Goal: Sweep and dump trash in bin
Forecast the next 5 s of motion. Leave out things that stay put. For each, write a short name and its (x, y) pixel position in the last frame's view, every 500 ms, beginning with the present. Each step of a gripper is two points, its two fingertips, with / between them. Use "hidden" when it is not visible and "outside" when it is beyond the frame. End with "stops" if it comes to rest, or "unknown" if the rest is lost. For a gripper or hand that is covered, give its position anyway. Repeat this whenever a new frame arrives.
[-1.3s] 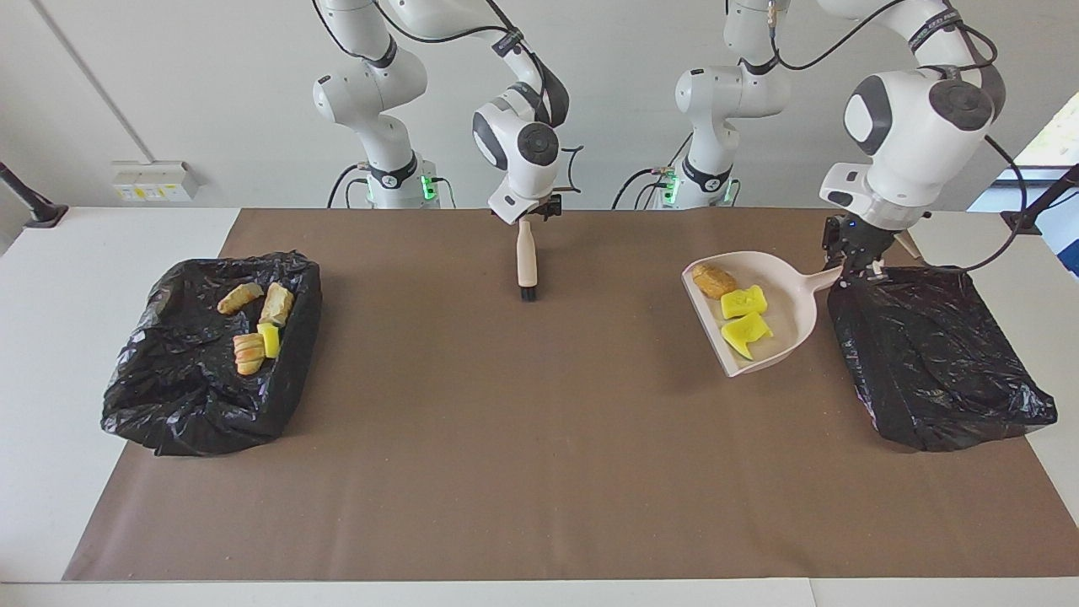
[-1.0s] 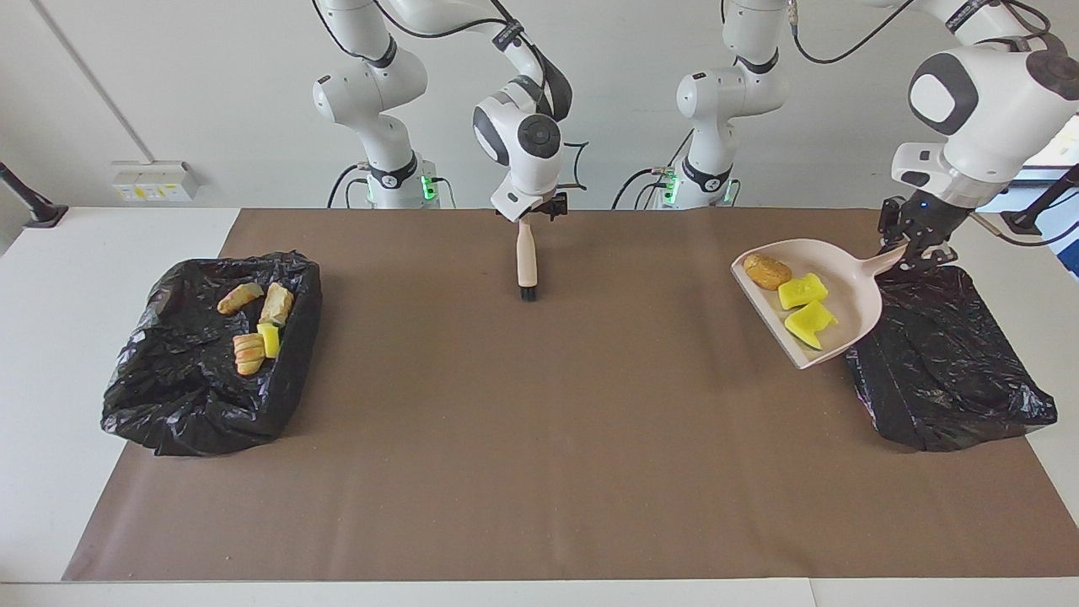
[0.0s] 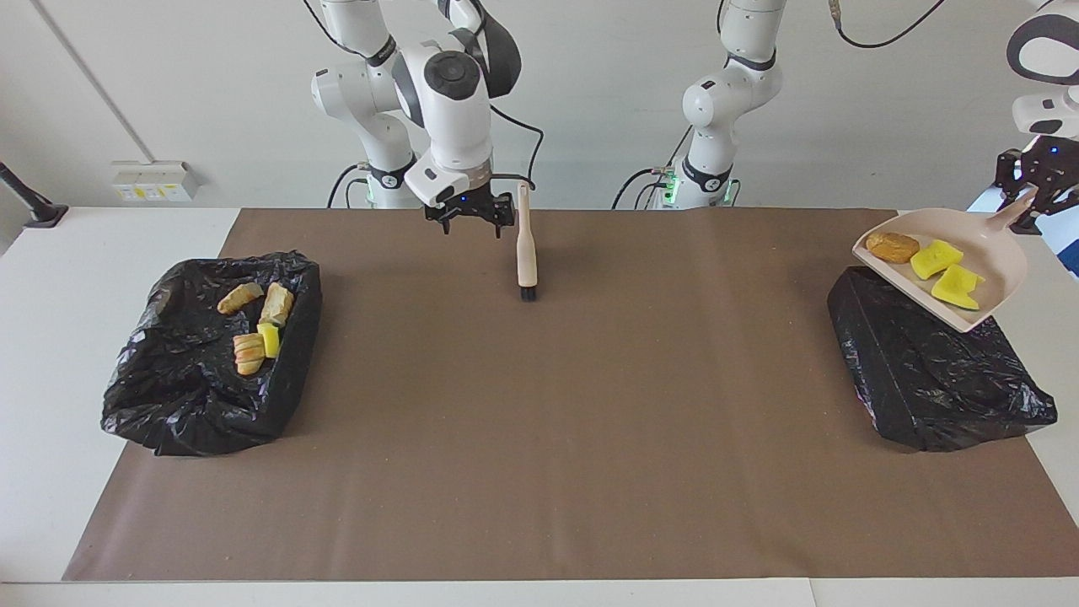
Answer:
pink dustpan: (946, 265) (968, 266) (995, 290) (1013, 296) (1023, 284) (1032, 279) (1029, 272) (945, 301) (818, 339) (695, 378) (611, 407)
brown bread roll: (892, 248) (911, 251) (932, 275) (912, 312) (910, 309) (910, 309) (910, 309) (910, 309) hidden (910, 309) (910, 309)
yellow sponge piece: (936, 258) (955, 261) (977, 287) (991, 294) (994, 285) (952, 301) (945, 294) hidden (944, 293) stops
yellow sponge piece: (958, 287) (975, 288) (999, 315) (1014, 322) (1021, 313) (1001, 321) (973, 331) hidden (971, 332) stops
robot's left gripper: (1006, 211)/(1022, 221) (1037, 205)/(1054, 215) (1069, 228)/outside outside outside outside outside (1023, 233)/(1039, 246) (864, 270)/(881, 281) (697, 304)/(714, 311) (594, 340)/(611, 341)
robot's right gripper: (449, 231)/(497, 234) (381, 242)/(434, 242) (358, 228)/(414, 229) (293, 201)/(352, 207) (225, 173)/(285, 177) (234, 180)/(294, 183) stops

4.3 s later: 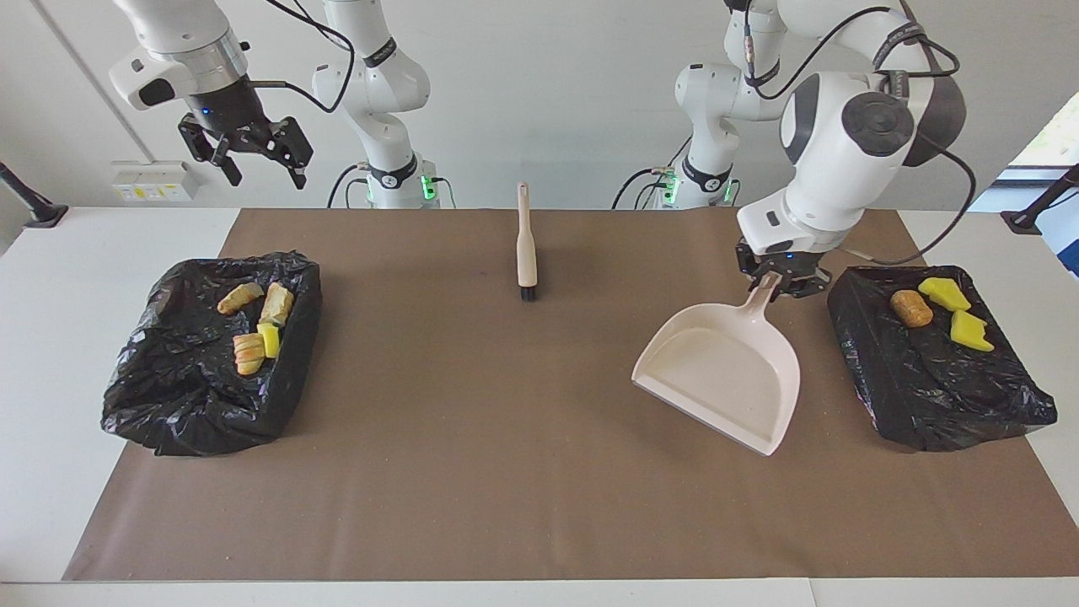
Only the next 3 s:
pink dustpan: (722, 369) (638, 398) (575, 413) (551, 408) stops
robot's left gripper: (749, 290)/(766, 298) (612, 334)/(628, 337) (572, 338)/(588, 339) (539, 337)/(554, 338) (529, 338)/(560, 340) (552, 334)/(601, 334) (688, 297)/(747, 301)

